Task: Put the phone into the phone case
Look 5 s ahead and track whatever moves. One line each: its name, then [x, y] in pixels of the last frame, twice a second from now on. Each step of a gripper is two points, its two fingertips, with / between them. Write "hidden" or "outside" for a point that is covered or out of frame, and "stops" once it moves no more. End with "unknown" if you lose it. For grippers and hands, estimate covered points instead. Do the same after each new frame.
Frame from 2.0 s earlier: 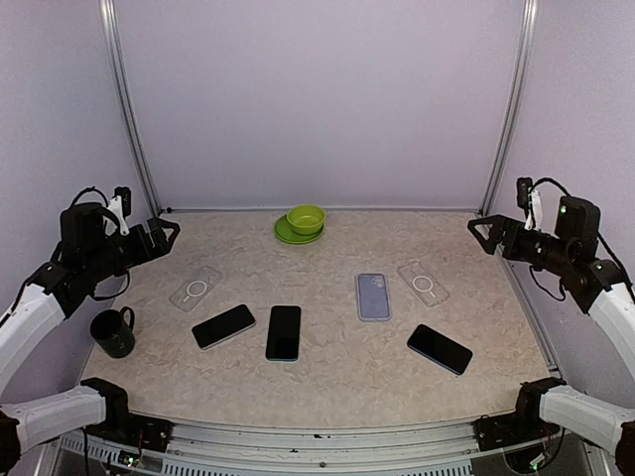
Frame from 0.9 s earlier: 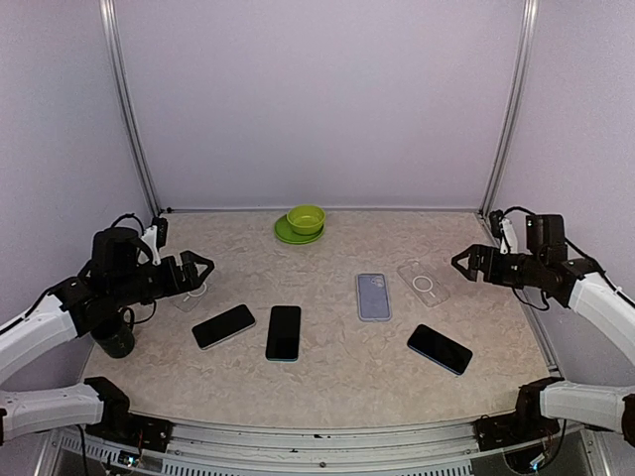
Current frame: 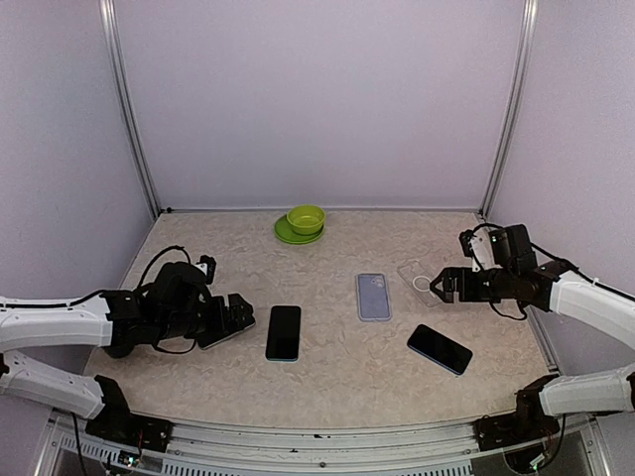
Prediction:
black phone with teal edge: [284, 333] [284, 333] [284, 333] [284, 333] [284, 333] [284, 333] [286, 340] [302, 357] [313, 364] stops
robot's left gripper: [215, 313]/[251, 309] [243, 330]/[285, 331] [255, 344]/[297, 345] [261, 348]/[304, 349] [265, 346]/[305, 349] [269, 349]/[301, 350] [267, 352]/[299, 359] [279, 362]/[308, 378] [291, 356]/[314, 369] [294, 355]/[336, 371] [293, 356]/[330, 366]
robot's right gripper: [431, 286]/[463, 286] [432, 286]/[464, 285] [432, 286]/[465, 286] [432, 286]/[465, 285] [427, 287]/[459, 286] [411, 293]/[443, 289] [390, 306]/[421, 299] [366, 323]/[394, 313] [349, 340]/[375, 329] [349, 330]/[377, 318] [358, 320]/[387, 308]

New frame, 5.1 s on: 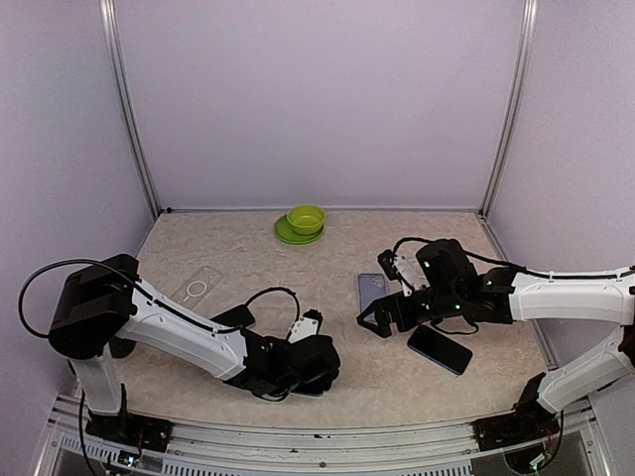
black phone with teal edge: [316, 365] [319, 367] [319, 367] [319, 367] [319, 367] hidden [320, 375] [327, 376] stops
robot's left gripper: [295, 356]/[331, 366] [304, 357]/[331, 362] [302, 356]/[338, 365] [305, 356]/[341, 366] [307, 357]/[339, 365] [298, 362]/[329, 373] [305, 363]/[336, 379] [313, 363]/[344, 380] stops
robot's right gripper: [358, 320]/[388, 309] [359, 323]/[389, 310] [358, 324]/[388, 311] [358, 324]/[388, 311] [358, 323]/[389, 310] [356, 328]/[385, 315] [348, 337]/[374, 326] [341, 351]/[363, 342] [335, 358]/[350, 354] [334, 359]/[341, 358] [335, 359]/[336, 359]

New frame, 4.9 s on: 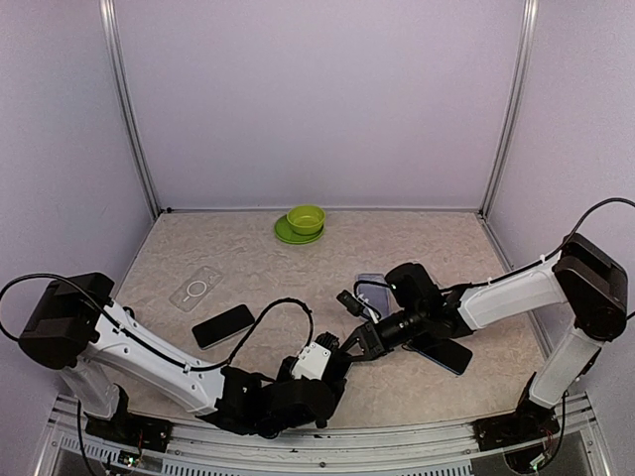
black phone with teal edge: [327, 376] [327, 376] [332, 368] [346, 344] [361, 316] [363, 306] [358, 304] [347, 321] [344, 323] [341, 325] [338, 328]
robot's left gripper: [312, 364]/[343, 382] [307, 360]/[344, 379] [286, 337]/[334, 352] [265, 333]/[311, 341] [275, 333]/[308, 337] [304, 337]/[323, 340] [321, 340]/[333, 343] [327, 337]/[334, 339] stops
robot's right gripper: [336, 359]/[337, 359] [335, 358]/[336, 358] [343, 348]/[344, 348] [360, 321]/[361, 320] [385, 299]/[387, 299] [393, 292]/[394, 291] [390, 291]/[390, 290] [377, 307]/[377, 306] [374, 310]/[374, 309] stops

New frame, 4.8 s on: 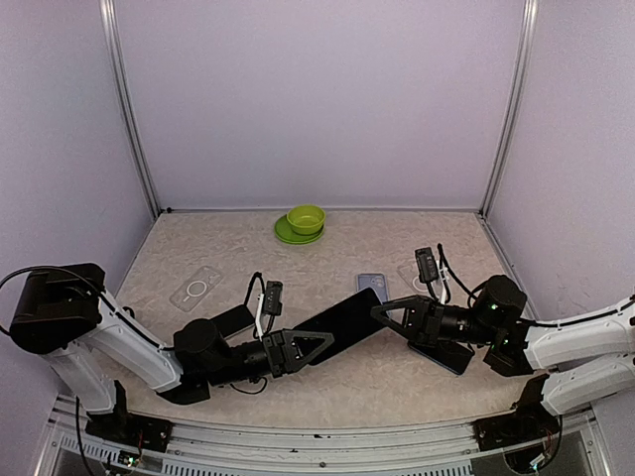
black phone with teal edge: [339, 326] [335, 332] [326, 330] [315, 335] [303, 335] [294, 335] [290, 335] [289, 335] [286, 336] [284, 339] [284, 341]
lavender phone case: [373, 297] [373, 297] [373, 297] [373, 297] [373, 297] [373, 297] [371, 297] [361, 295] [353, 295] stops
robot's left gripper: [332, 337]/[333, 338] [327, 343]/[327, 343] [318, 340]/[319, 340] [308, 343]/[310, 344] [296, 342]/[298, 342] [291, 343]/[293, 343] [287, 343]/[289, 343] [285, 342]/[287, 342] [284, 345]/[286, 345] stops
robot's right gripper: [372, 311]/[372, 310] [372, 315]/[371, 310] [380, 296]/[385, 289] [375, 295]/[398, 289] [373, 301]/[404, 301] [364, 308]/[396, 308] [363, 309]/[392, 308] [352, 313]/[376, 313] [334, 319]/[356, 316] [347, 285]/[372, 281] [358, 275]/[383, 271]

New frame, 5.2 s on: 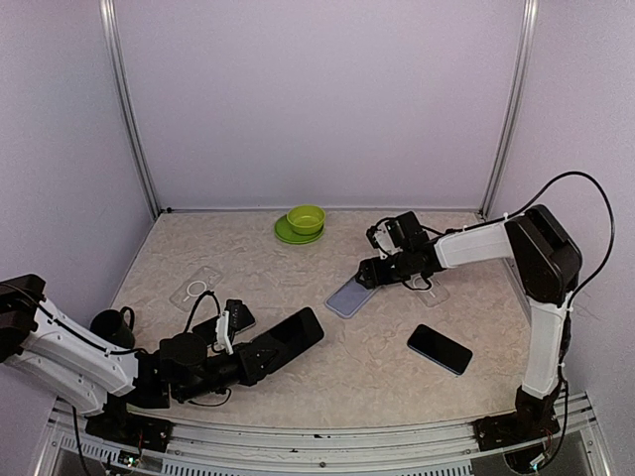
black phone with teal edge: [284, 341] [284, 343] [284, 343] [283, 342] [281, 339] [281, 338] [280, 337] [283, 337] [288, 337] [296, 340] [308, 347]
lavender phone case: [352, 295] [352, 295] [349, 295] [343, 299] [336, 313] [334, 335] [333, 347] stops
robot's left gripper: [282, 349]/[284, 349] [283, 350]/[285, 350] [284, 351]/[286, 351] [284, 350]/[286, 350] [278, 347]/[281, 347] [281, 345]/[283, 344] [280, 345]/[282, 345] [282, 345]/[284, 344] [285, 347]/[288, 346] [291, 349]/[293, 348] [313, 353]/[315, 352]
robot's right gripper: [358, 278]/[381, 274] [363, 279]/[378, 276] [368, 281]/[374, 280] [374, 290]/[374, 290] [363, 300]/[364, 299] [365, 326]/[367, 325] [361, 340]/[366, 339] [351, 341]/[385, 335] [362, 320]/[403, 313] [380, 320]/[419, 314] [373, 324]/[412, 317]

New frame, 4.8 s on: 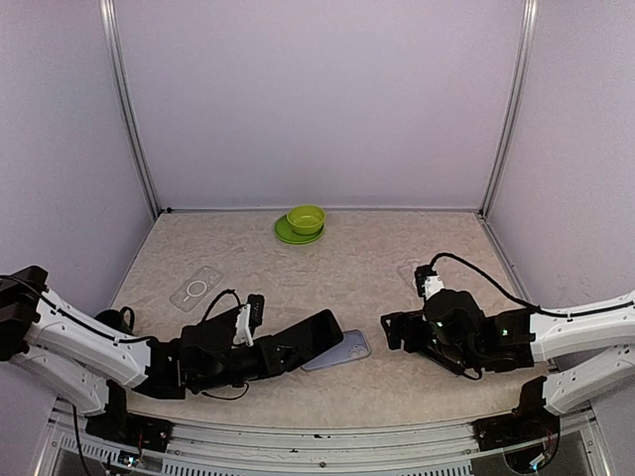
black phone with teal edge: [300, 341] [316, 353] [319, 353] [323, 350] [326, 346] [326, 346] [326, 346] [327, 346] [328, 346] [330, 347] [332, 348]
robot's left gripper: [301, 348]/[304, 347] [316, 360]/[319, 359] [318, 356]/[320, 355] [324, 355]/[326, 354] [325, 353]/[327, 351] [324, 351]/[326, 349] [323, 351]/[325, 349] [325, 352]/[327, 350] [325, 352]/[327, 350] [326, 354]/[328, 351] [329, 357]/[330, 354]
robot's right gripper: [382, 319]/[420, 314] [362, 334]/[402, 323] [358, 336]/[395, 324] [361, 338]/[396, 327] [360, 342]/[396, 331] [360, 346]/[396, 335] [359, 346]/[394, 335] [355, 346]/[390, 335] [351, 343]/[386, 334] [350, 341]/[386, 335] [349, 346]/[384, 340]

